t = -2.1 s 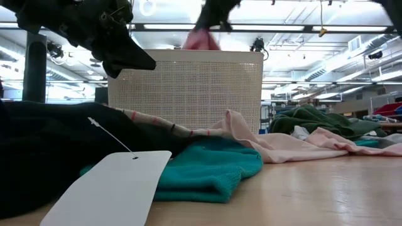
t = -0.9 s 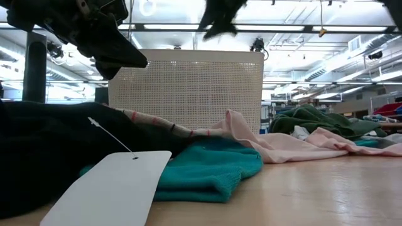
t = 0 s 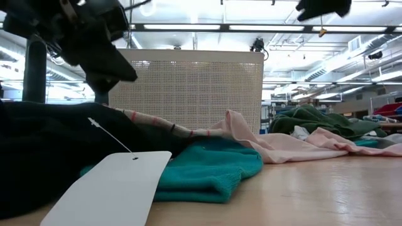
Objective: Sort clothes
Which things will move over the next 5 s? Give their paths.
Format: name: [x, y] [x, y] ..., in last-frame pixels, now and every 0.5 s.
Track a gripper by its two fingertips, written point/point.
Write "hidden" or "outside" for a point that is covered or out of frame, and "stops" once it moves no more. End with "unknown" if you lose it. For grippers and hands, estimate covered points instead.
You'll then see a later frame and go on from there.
beige sock with red stripes: [168, 128] [171, 131] [174, 134] [175, 134] [175, 134] [171, 105] [166, 69] [162, 33] [154, 54] hidden hidden
robot's left gripper: [135, 76]/[134, 72] [156, 130]/[155, 128] [165, 98]/[165, 97] [175, 58]/[175, 57] [185, 102]/[188, 96] [190, 153]/[193, 153] [188, 76]/[188, 76] [171, 14]/[171, 14] [161, 46]/[162, 46] [166, 42]/[170, 40] [164, 21]/[167, 15]
robot's right gripper: [294, 12]/[296, 22] [299, 29]/[301, 39] [311, 16]/[310, 27] [324, 75]/[326, 83] [320, 58]/[319, 69] stops

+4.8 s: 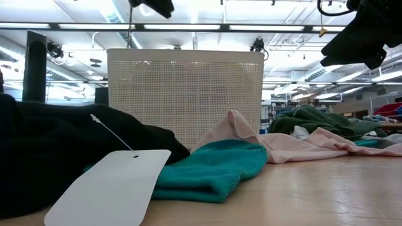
black garment: [70, 151] [70, 151] [70, 151] [97, 128] [146, 81] [160, 54] [155, 50] hidden hidden hidden hidden
robot's left gripper: [169, 20]/[172, 15] [144, 61]/[145, 54] [120, 125]/[122, 121] [127, 141]/[127, 141] [154, 13]/[154, 13] [163, 1]/[163, 1] [161, 22]/[161, 22] [166, 95]/[169, 95] [165, 91]/[169, 90] [182, 45]/[185, 41] [186, 16]/[189, 9]

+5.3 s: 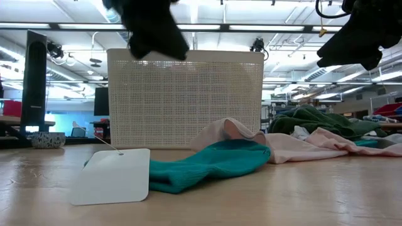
teal sock with white tag: [190, 166] [191, 165] [189, 116] [190, 77] [193, 66] [195, 58] hidden hidden hidden hidden hidden
pale pink cloth: [260, 144] [260, 144] [257, 136] [256, 135] [257, 140] [258, 145] stops
robot's left gripper: [185, 56]/[188, 48] [200, 144]/[204, 141] [198, 105]/[198, 105] [186, 26]/[186, 26] [190, 27]/[190, 27] [186, 42]/[189, 41] [178, 45]/[181, 44] [182, 24]/[185, 21] outside [194, 25]/[194, 15] [185, 43]/[185, 36]
robot's right gripper: [315, 58]/[315, 68] [315, 58]/[315, 68] [315, 58]/[315, 68] [314, 58]/[314, 67] [314, 59]/[314, 68] [314, 59]/[314, 68] [314, 60]/[314, 68] [313, 57]/[313, 67] [319, 71]/[319, 79] [364, 125]/[368, 127] [372, 161]/[375, 160]

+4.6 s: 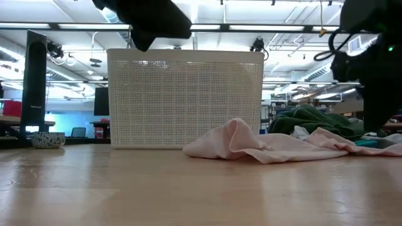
pale pink sock: [352, 145] [355, 141] [332, 99] hidden hidden hidden hidden hidden hidden hidden hidden
dark green garment: [320, 126] [320, 126] [320, 126] [320, 126] [320, 126] [320, 126] [320, 126] [320, 126] [320, 118] [320, 94] [298, 71]
robot's left gripper: [190, 34]/[191, 25] [184, 46]/[184, 38] [180, 51]/[181, 44] [180, 53]/[180, 46] [178, 55]/[178, 49] [176, 57]/[176, 51] [177, 56]/[177, 50] [177, 56]/[177, 50] [177, 56]/[177, 50] [177, 56]/[177, 49] [168, 60]/[168, 53]
robot's right gripper: [366, 133]/[371, 133] [373, 160]/[374, 159] [341, 62]/[341, 62] outside [213, 3]/[215, 4] [236, 13]/[242, 18] [280, 52]/[294, 53] [290, 105]/[309, 104] [315, 118]/[316, 118] [317, 38]/[317, 38] outside

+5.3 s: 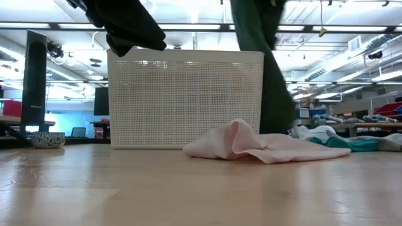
dark green garment: [263, 65] [237, 39] [203, 39] [189, 48] [190, 58] [192, 70] [193, 62] stops
robot's left gripper: [165, 47]/[164, 39] [150, 30]/[148, 21] [145, 31]/[144, 22] [141, 37]/[140, 29] [141, 33]/[140, 24] [133, 25]/[131, 16] [133, 25]/[131, 15] [133, 24]/[131, 15] [133, 24]/[131, 15] [135, 21]/[133, 11] [146, 28]/[145, 17]
robot's right gripper: outside outside outside [208, 17]/[208, 17] [187, 61]/[187, 61] [168, 113]/[172, 115] [183, 56]/[188, 61] [224, 27]/[230, 33] [263, 21]/[269, 25] [309, 61]/[318, 62] [341, 124]/[351, 123]

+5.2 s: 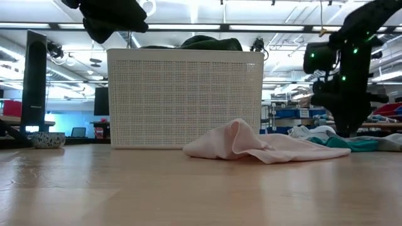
gray sock: [374, 141] [374, 140] [339, 105] [298, 44] [237, 27] hidden hidden hidden hidden hidden hidden
light gray striped sock: [304, 135] [306, 134] [304, 125] [284, 134] stops
robot's right gripper: [340, 137]/[350, 136] [347, 150]/[348, 150] [327, 105]/[327, 105] [295, 32]/[295, 32] [242, 9]/[242, 9] [225, 79]/[225, 79] [225, 95]/[226, 95] [233, 54]/[237, 58] [277, 42]/[286, 47] [292, 105]/[306, 108] [293, 148]/[306, 149]

